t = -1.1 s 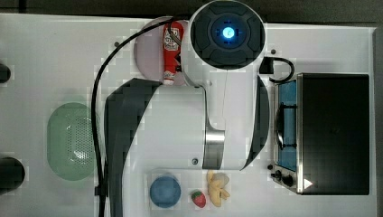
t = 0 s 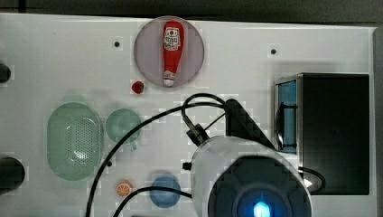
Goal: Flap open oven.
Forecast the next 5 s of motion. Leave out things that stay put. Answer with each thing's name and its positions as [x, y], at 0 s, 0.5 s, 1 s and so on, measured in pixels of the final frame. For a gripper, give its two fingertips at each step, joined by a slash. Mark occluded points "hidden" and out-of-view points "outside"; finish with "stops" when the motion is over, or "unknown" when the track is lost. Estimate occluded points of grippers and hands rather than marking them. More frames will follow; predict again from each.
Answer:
blue oven door with black handle: [287, 117] [287, 117] [287, 117] [287, 117] [287, 117] [287, 117] [287, 117] [282, 119] [271, 121] [258, 124] [254, 123]
gripper: [217, 160]/[208, 147] [232, 158]/[223, 147] [265, 149]/[254, 143] [308, 141]/[297, 138] [315, 135]/[304, 133] [304, 133]/[293, 132] [299, 132]/[289, 131] [287, 129]/[278, 129] [267, 125]/[257, 126] [240, 124]/[233, 126] [229, 130]/[223, 131]

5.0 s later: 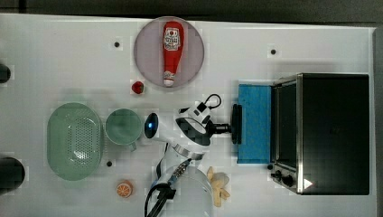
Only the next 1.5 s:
gripper: [230, 130]/[224, 131] [215, 123]/[208, 119] [212, 112]/[204, 104] [211, 127]/[203, 116]

